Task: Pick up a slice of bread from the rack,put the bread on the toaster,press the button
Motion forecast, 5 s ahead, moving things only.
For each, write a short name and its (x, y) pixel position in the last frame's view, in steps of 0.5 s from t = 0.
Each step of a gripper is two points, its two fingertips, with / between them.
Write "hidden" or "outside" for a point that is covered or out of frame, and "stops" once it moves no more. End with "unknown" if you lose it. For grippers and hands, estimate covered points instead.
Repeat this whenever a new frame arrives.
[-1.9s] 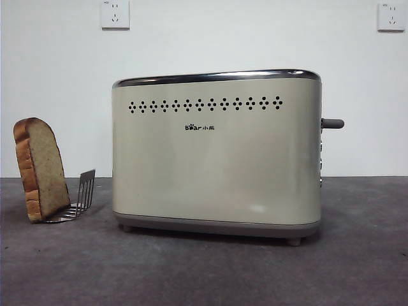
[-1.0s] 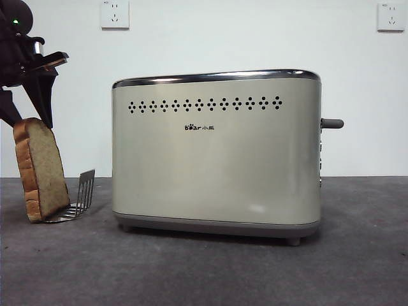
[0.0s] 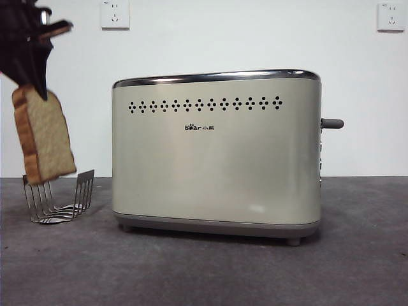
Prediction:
slice of bread: (43, 135) (91, 45) (151, 1) (180, 1) (189, 13) (191, 33) (198, 51) (207, 69) (213, 78) stops
left gripper: (46, 100)/(36, 100) (75, 19)/(65, 20) outside outside outside outside (198, 31)/(201, 27) (207, 43)/(211, 38) (213, 34)/(218, 30) (211, 4)/(216, 3) outside

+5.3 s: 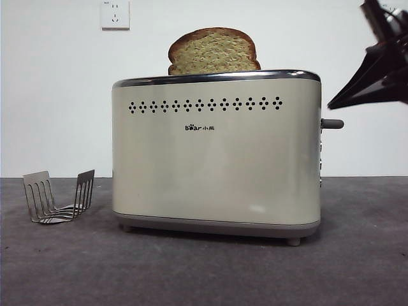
slice of bread: (214, 76) (216, 95) (216, 116) (216, 119) (216, 121) (216, 121) (216, 97) (216, 89) stops
gray toaster lever: (332, 124) (332, 141) (331, 166) (331, 169) (331, 172) (331, 172) (331, 142) (332, 133) stops
right gripper: (328, 105)/(330, 108) (324, 131)/(326, 134) (323, 157)/(325, 160) (326, 160)/(329, 163) (326, 162)/(329, 165) (326, 163)/(328, 165) (333, 132)/(335, 135) (366, 24)/(368, 26) outside outside outside

